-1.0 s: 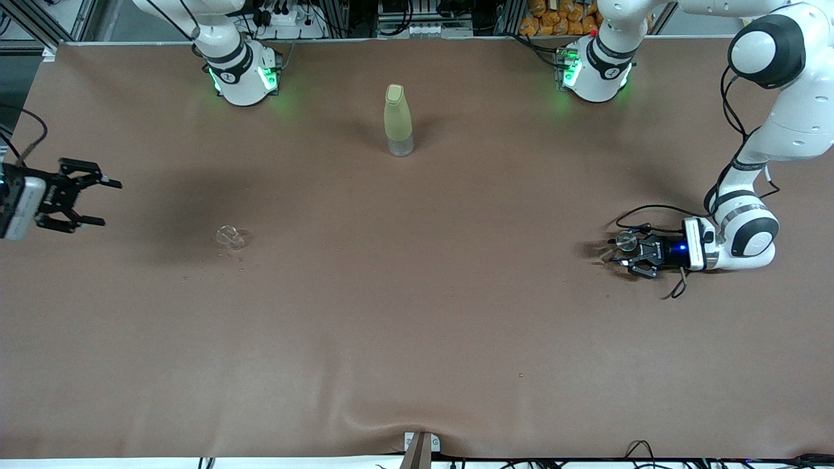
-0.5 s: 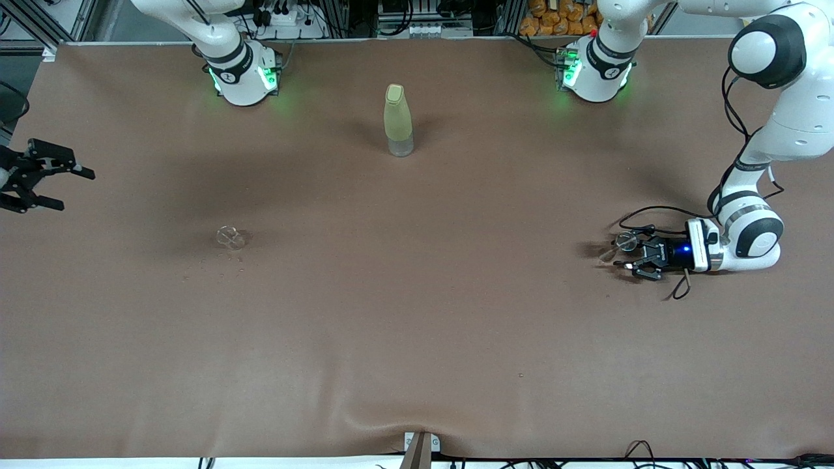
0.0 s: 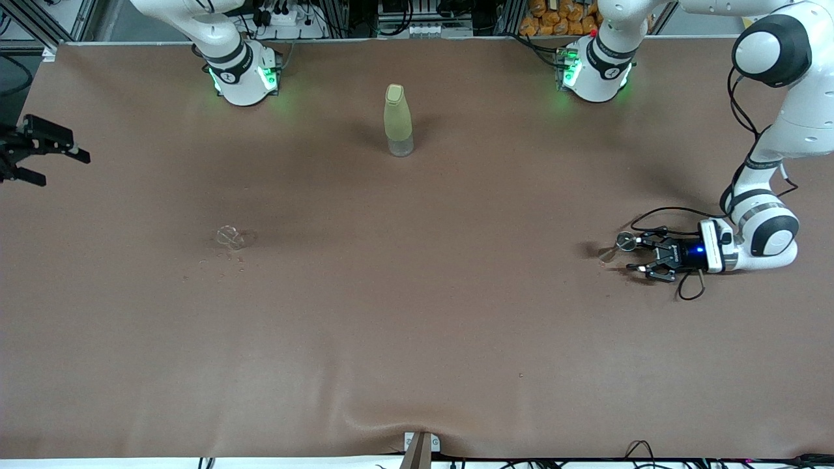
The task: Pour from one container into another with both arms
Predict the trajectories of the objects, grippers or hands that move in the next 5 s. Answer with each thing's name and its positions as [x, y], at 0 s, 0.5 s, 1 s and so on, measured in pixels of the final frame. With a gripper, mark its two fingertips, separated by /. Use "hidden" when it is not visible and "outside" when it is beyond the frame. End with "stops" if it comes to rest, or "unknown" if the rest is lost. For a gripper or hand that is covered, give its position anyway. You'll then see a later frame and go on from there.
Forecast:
robot's left gripper: [626, 246]/[629, 266] [656, 253]/[659, 275] [705, 240]/[709, 279] [739, 230]/[749, 269] [736, 231]/[756, 262] [724, 230]/[754, 247] [754, 233]/[795, 240] [752, 224]/[800, 226] [745, 200]/[801, 201] [696, 169]/[752, 172] [683, 165]/[739, 169]
robot's right gripper: [46, 180]/[88, 159] [59, 158]/[107, 143] [52, 152]/[103, 141] [51, 148]/[105, 138] [30, 149]/[87, 142] [23, 153]/[82, 147] [19, 153]/[77, 148] [30, 155]/[87, 151] stops

